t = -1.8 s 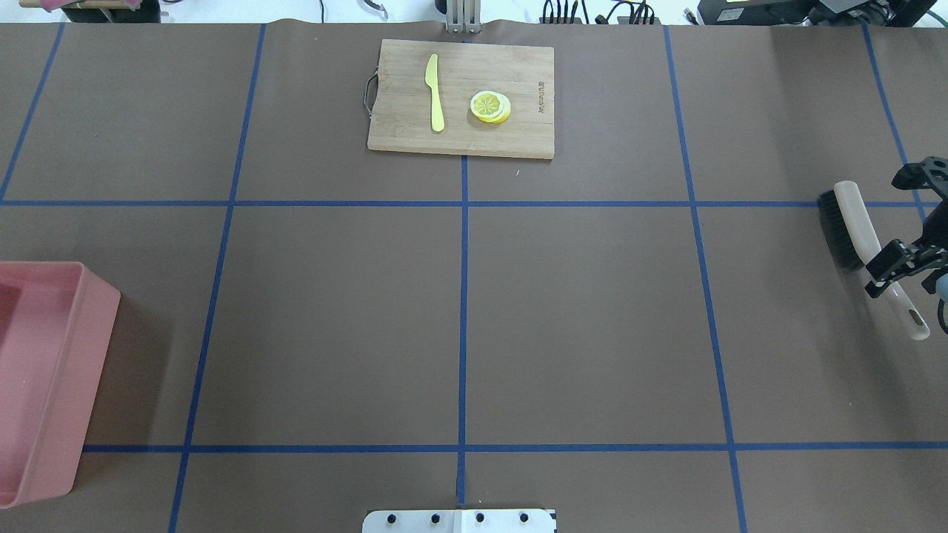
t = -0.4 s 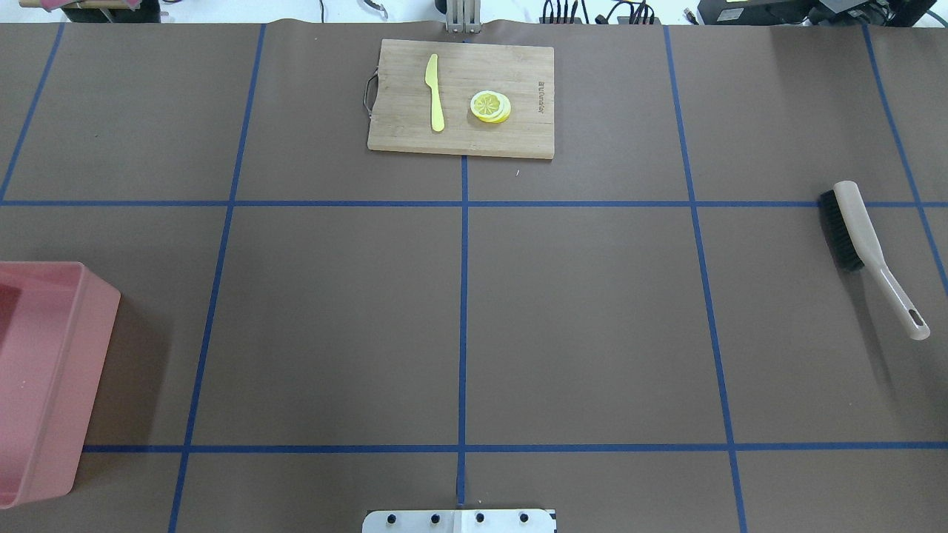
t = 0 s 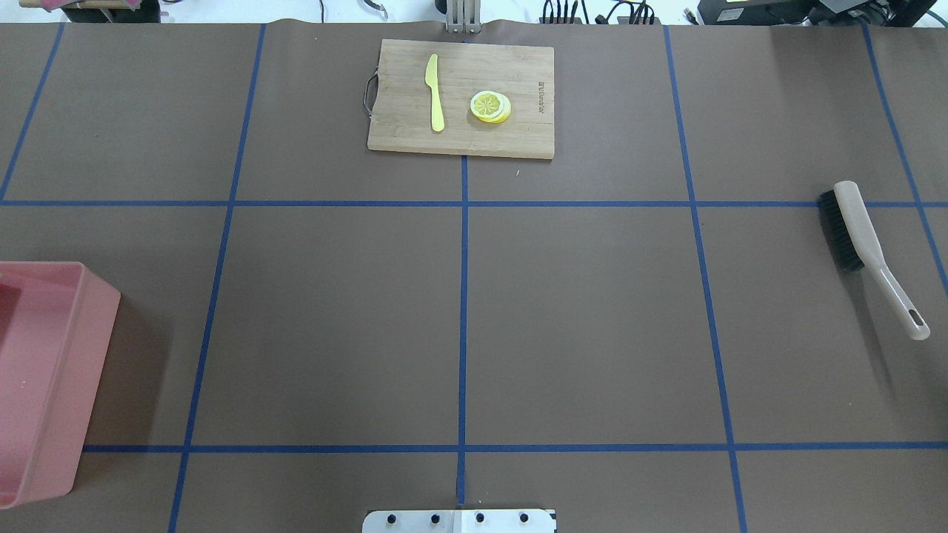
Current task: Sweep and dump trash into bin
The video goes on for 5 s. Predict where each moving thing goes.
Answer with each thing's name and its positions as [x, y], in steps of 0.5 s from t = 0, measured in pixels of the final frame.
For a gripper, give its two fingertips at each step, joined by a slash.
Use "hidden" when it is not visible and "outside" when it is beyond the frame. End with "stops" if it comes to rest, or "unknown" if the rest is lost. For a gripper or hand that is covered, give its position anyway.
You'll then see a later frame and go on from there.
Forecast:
white dustpan: hidden [6, 415] [7, 420] [6, 404] [4, 381] [2, 338] [3, 255] [28, 199] [77, 187] [167, 220] [298, 291]
tan ginger root: hidden [18, 379] [6, 398] [4, 407] [5, 411] [6, 413] [6, 413] [6, 413] [6, 413] [6, 413] hidden
robot's left gripper: outside outside outside outside outside outside outside outside outside [124, 286]/[124, 287] [227, 309]/[227, 310]

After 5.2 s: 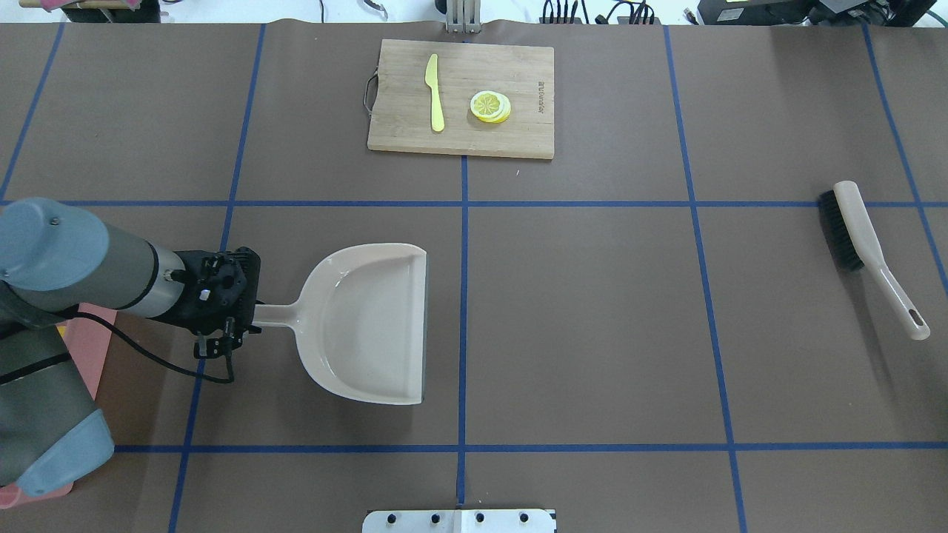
white dustpan: [354, 323] [373, 347] [367, 357] [359, 365] stops
robot's left gripper: [257, 321]/[257, 321] [283, 341]/[283, 341] [277, 355]/[277, 355] [260, 362]/[260, 363] [268, 361]/[268, 362] [266, 326]/[259, 367] [238, 273]/[248, 332] [128, 222]/[167, 266] [10, 208]/[67, 228] outside outside

